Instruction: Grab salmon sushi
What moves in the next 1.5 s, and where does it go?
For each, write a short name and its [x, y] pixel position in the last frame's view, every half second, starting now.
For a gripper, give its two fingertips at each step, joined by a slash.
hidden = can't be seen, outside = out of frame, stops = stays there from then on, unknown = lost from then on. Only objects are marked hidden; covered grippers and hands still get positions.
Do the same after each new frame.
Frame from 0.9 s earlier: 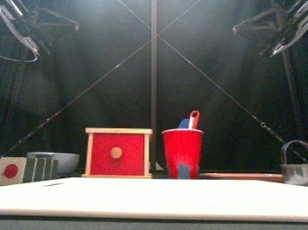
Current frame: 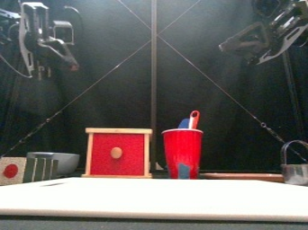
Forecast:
robot's left gripper: [75, 71]/[75, 71] [33, 99]/[33, 99] outside outside/[6, 135]
robot's right gripper: [228, 41]/[228, 41] [224, 65]/[224, 65] [226, 78]/[226, 78] [231, 91]/[231, 91]

